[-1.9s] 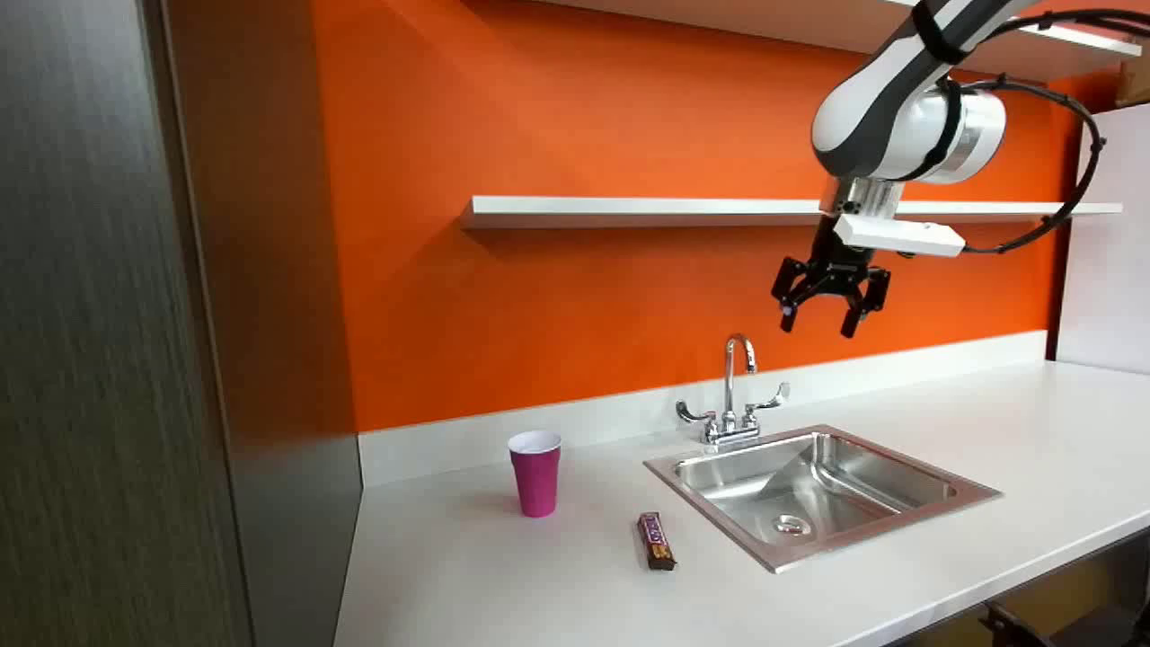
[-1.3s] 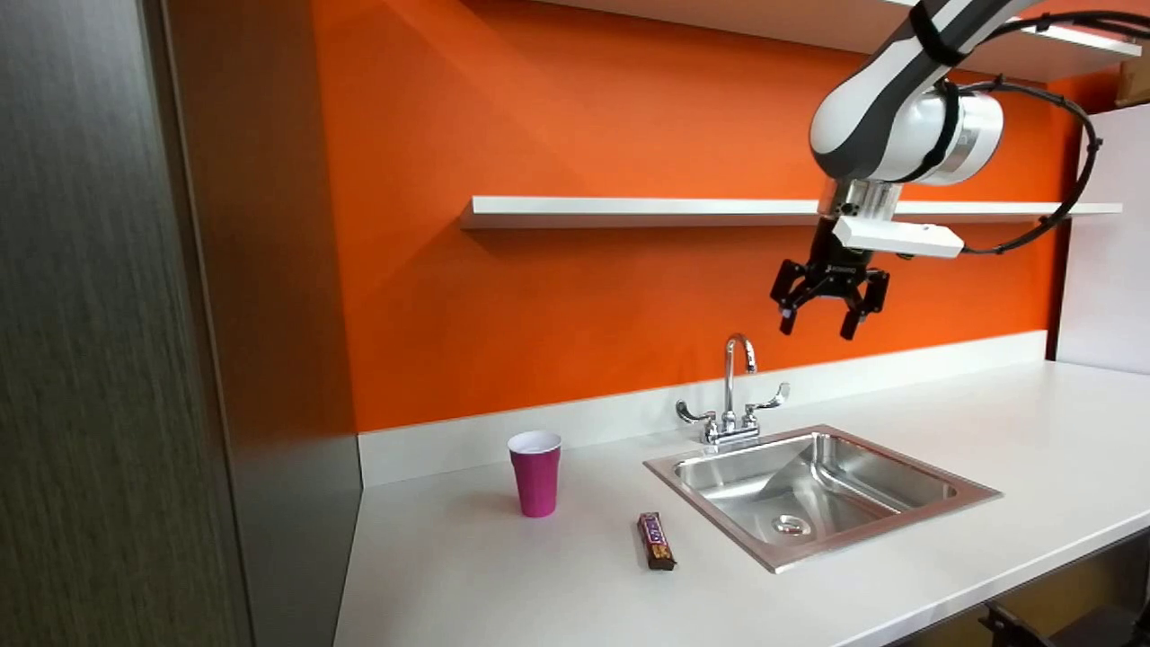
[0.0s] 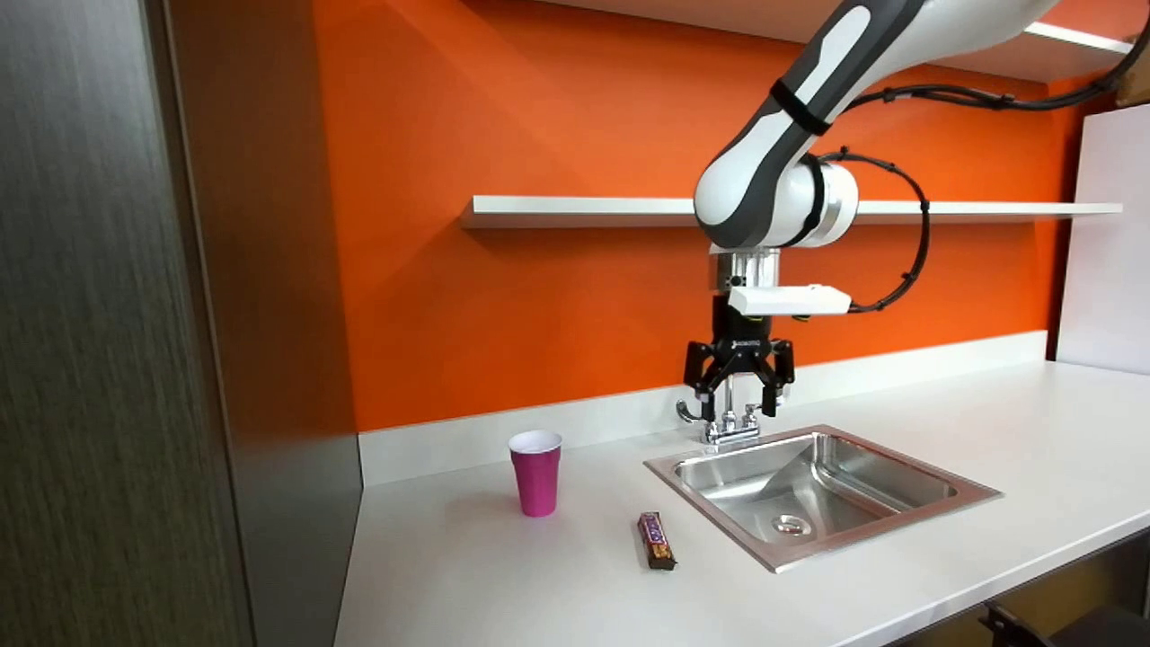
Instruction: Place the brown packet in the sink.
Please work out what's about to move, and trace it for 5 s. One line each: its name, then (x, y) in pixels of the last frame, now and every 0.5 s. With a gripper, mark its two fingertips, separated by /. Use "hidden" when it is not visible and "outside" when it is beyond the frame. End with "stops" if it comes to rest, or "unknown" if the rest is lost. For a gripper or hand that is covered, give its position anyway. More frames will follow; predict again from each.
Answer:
gripper: (766, 413)/(712, 419) (732, 440)/(678, 446) (714, 463)/(660, 469) (705, 487)/(650, 494) (701, 506)/(646, 515) (695, 519)/(640, 530) (690, 525)/(635, 537) (688, 530)/(633, 542) (688, 532)/(633, 544) (678, 541)/(645, 548) (668, 541)/(653, 544)

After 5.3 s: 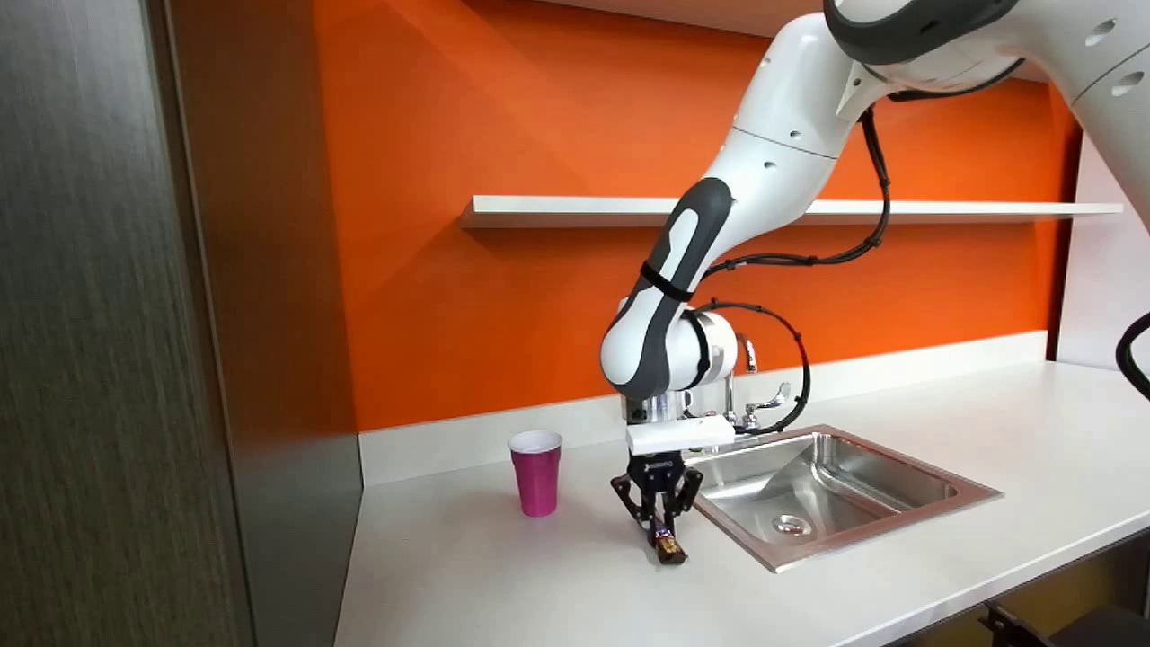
brown candy bar packet: (661, 537) (663, 528) (658, 503) (662, 475) (699, 452) (750, 443) (756, 467) (761, 491) (766, 510) (768, 517) (769, 521)
gripper: (669, 540)/(655, 543) (670, 533)/(656, 536) (664, 508)/(650, 510) (664, 477)/(650, 479) (702, 454)/(688, 455) (762, 442)/(749, 443) (772, 462)/(758, 462) (771, 495)/(758, 496) (776, 519)/(763, 519) stops

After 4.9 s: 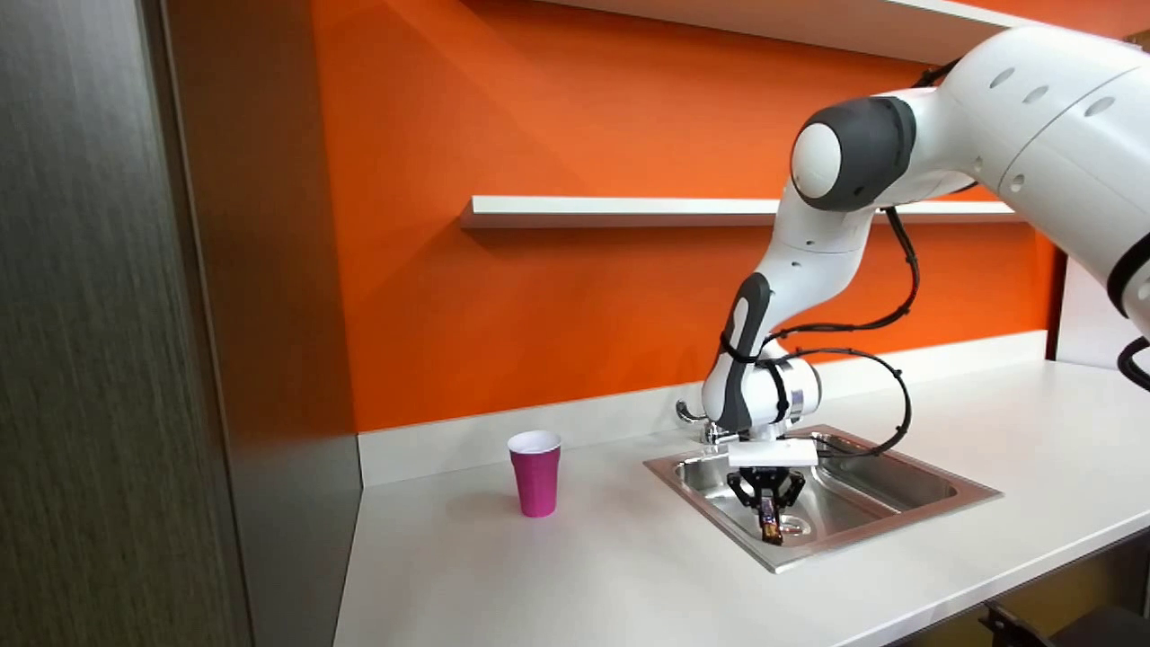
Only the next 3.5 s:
gripper: (777, 526)/(764, 526) (779, 527)/(761, 527) (789, 515)/(745, 516) (787, 492)/(740, 494) (790, 478)/(744, 484) (804, 472)/(756, 480) (830, 466)/(779, 475) (840, 468)/(789, 478)

